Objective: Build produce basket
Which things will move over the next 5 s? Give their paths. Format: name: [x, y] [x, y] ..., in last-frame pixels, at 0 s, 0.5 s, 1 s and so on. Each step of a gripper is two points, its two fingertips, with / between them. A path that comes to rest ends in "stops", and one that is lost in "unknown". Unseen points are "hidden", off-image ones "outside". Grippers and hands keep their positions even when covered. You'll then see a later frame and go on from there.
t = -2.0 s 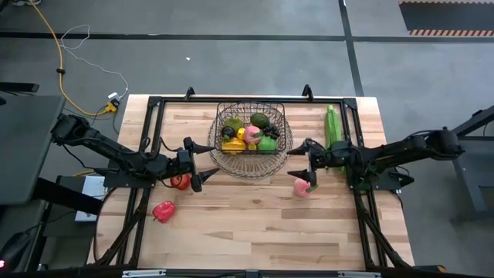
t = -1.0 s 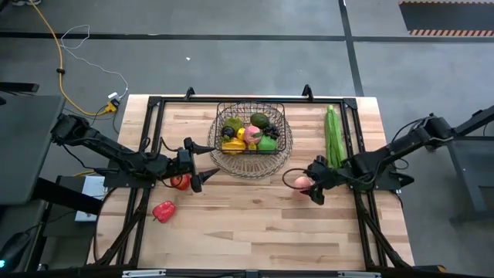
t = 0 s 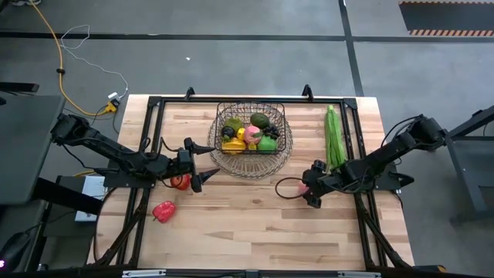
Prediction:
pink peach: [306, 187] [288, 177] [270, 168] [260, 156] [259, 149] [266, 127] [270, 115] [264, 115] [265, 114] [268, 114] [271, 114]
robot's right gripper: [301, 194]/[304, 177] [294, 192]/[296, 178] [265, 182]/[266, 166] [252, 161]/[254, 144] [251, 162]/[253, 145] [258, 123]/[267, 112] [260, 118]/[270, 107] [252, 116]/[263, 105] [257, 116]/[269, 105] [258, 115]/[270, 104] [263, 123]/[274, 108]

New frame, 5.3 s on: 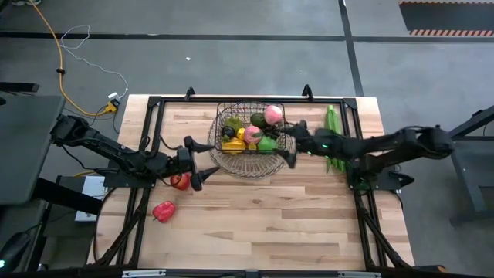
red pomegranate: [180, 180] [180, 180] [180, 180] [178, 183] [176, 187] [174, 192] [170, 195] [175, 193] [212, 185] [235, 172] [235, 168]
robot's left gripper: [216, 147]/[220, 167] [217, 151]/[220, 171] [219, 153]/[223, 172] [187, 169]/[195, 185] [178, 174]/[188, 188] [174, 180]/[184, 196] [170, 185]/[178, 201] [173, 187]/[177, 200] [225, 181]/[224, 197] [244, 162]/[244, 178] [236, 156]/[237, 172]
robot's right gripper: [271, 147]/[278, 130] [282, 156]/[283, 138] stops

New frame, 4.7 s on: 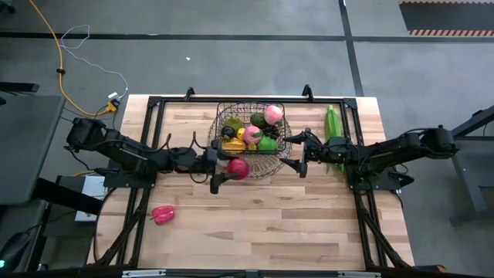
red pomegranate: [238, 168] [234, 168] [228, 168] [226, 167] [229, 175] [215, 166] [210, 162] [210, 162] [217, 149] [225, 142] [233, 135]
robot's left gripper: [239, 159]/[240, 174] [236, 157]/[236, 173] [230, 162]/[231, 178] [229, 164]/[230, 178] [233, 165]/[233, 182] [216, 154]/[216, 170] [210, 152]/[209, 168] [210, 152]/[209, 168] [214, 139]/[219, 152] [227, 130]/[237, 140] [229, 126]/[239, 135]

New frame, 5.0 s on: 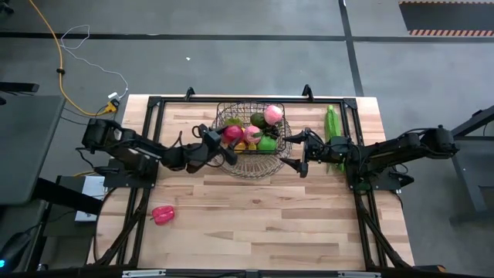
red pomegranate: [233, 135] [235, 138] [239, 141] stops
robot's left gripper: [229, 126]/[239, 135] [232, 129]/[242, 139] [228, 126]/[241, 137] [234, 131]/[245, 147] [220, 149]/[224, 171] [204, 153]/[206, 174] stops

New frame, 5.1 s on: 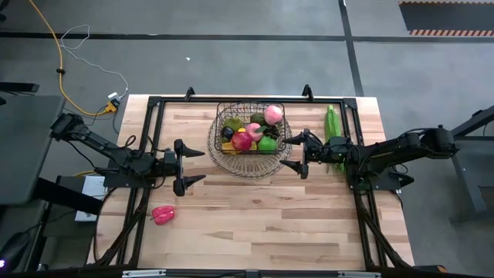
red bell pepper: [163, 215] [163, 215] [163, 215] hidden hidden hidden hidden hidden [220, 174] [225, 167] [225, 167]
robot's left gripper: [205, 154]/[206, 175] [205, 155]/[206, 175] [195, 182]/[199, 200] [158, 209]/[167, 226] [164, 203]/[172, 221] [163, 202]/[170, 220] [163, 204]/[169, 218] [201, 190]/[203, 206] [230, 168]/[232, 184] [230, 162]/[230, 178] [230, 160]/[231, 176]

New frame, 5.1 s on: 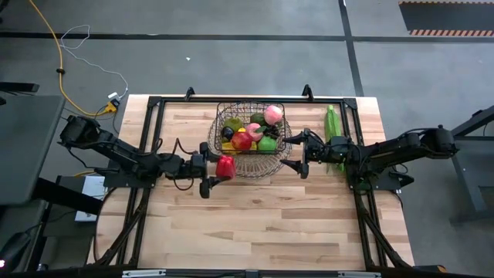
red bell pepper: [225, 167] [225, 165] [232, 134] [234, 113] [233, 112] [232, 113] [230, 115] stops
robot's left gripper: [230, 160]/[231, 176] [229, 158]/[231, 174] [232, 128]/[242, 140] [229, 108]/[241, 114] [229, 107]/[241, 114] [228, 106]/[242, 113] [224, 100]/[240, 112] [225, 131]/[235, 150] [212, 149]/[217, 169] stops

